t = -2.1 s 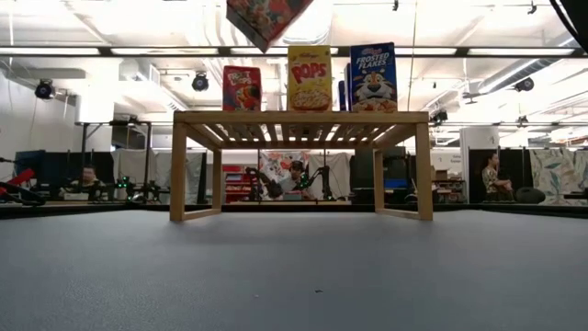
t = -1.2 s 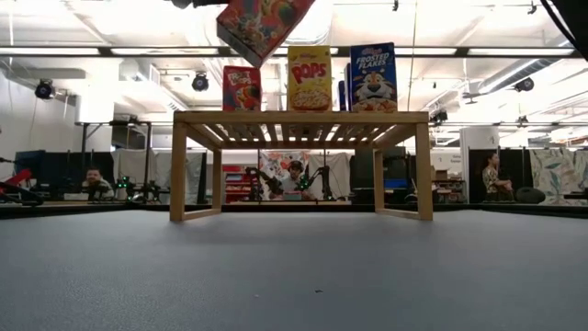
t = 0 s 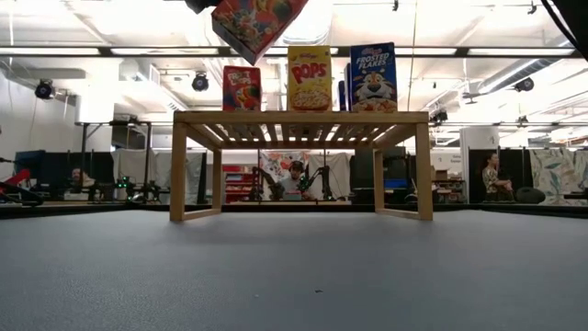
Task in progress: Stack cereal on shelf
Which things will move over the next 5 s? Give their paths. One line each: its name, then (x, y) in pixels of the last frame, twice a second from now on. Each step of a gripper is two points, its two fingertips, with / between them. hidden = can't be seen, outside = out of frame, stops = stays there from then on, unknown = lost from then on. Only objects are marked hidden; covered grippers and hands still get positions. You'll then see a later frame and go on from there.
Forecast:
red Froot Loops cereal box: (261, 11) (260, 12) (249, 12) (230, 18) (230, 41) (236, 61) (240, 74) stops
robot's left gripper: (257, 6)/outside (256, 6)/outside (248, 7)/outside (223, 3)/outside (222, 34)/(220, 23) (234, 55)/(233, 47) (235, 75)/(234, 68) (235, 85)/(233, 75) (221, 83)/(219, 70) (186, 42)/(180, 24) (166, 28)/(161, 15)

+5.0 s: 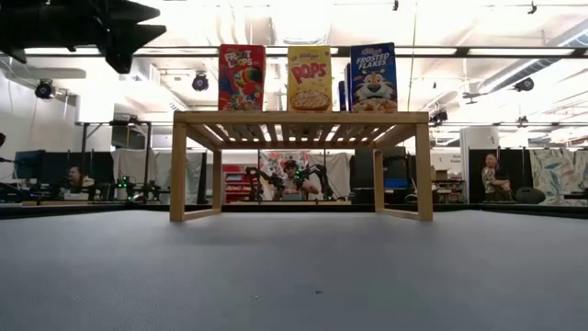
robot's left gripper: (166, 28)/(161, 15) (153, 42)/(153, 42) (152, 61)/(151, 61) (151, 69)/(151, 69) (156, 86)/(156, 86) (156, 94)/(156, 94) (159, 103)/(159, 103) stops
robot's right gripper: outside outside/(473, 13) (468, 7)/(465, 15) (462, 40)/(462, 41) (460, 60)/(460, 60) (459, 73)/(459, 73) (457, 83)/(457, 83) stops

